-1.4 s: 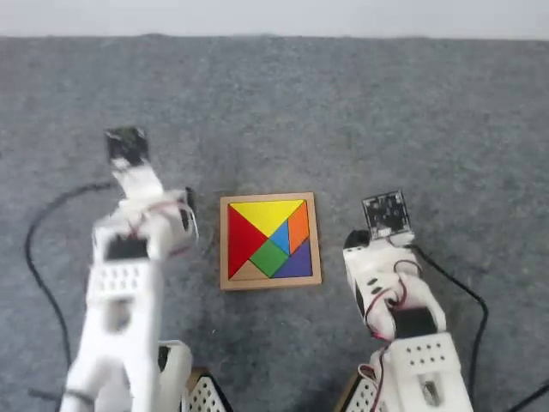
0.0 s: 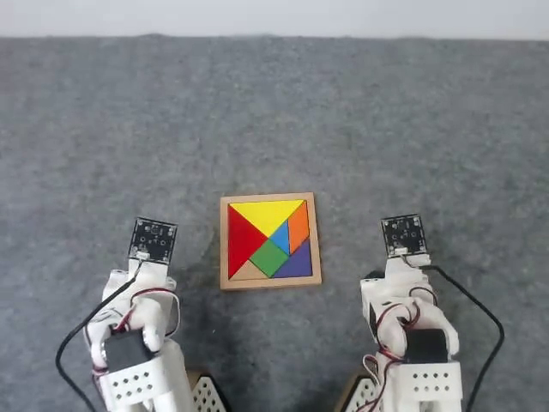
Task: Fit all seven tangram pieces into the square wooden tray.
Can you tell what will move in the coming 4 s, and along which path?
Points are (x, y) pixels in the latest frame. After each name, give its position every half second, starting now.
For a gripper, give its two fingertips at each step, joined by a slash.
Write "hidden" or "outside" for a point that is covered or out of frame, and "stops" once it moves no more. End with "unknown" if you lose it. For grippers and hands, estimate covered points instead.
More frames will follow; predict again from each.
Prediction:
left gripper: (158, 289)/(149, 288) (158, 289)/(149, 288) (158, 289)/(149, 288) (158, 289)/(149, 288) (158, 289)/(149, 288) (158, 289)/(149, 288) (162, 289)/(154, 288) (168, 288)/(160, 287) (174, 288)/(166, 286)

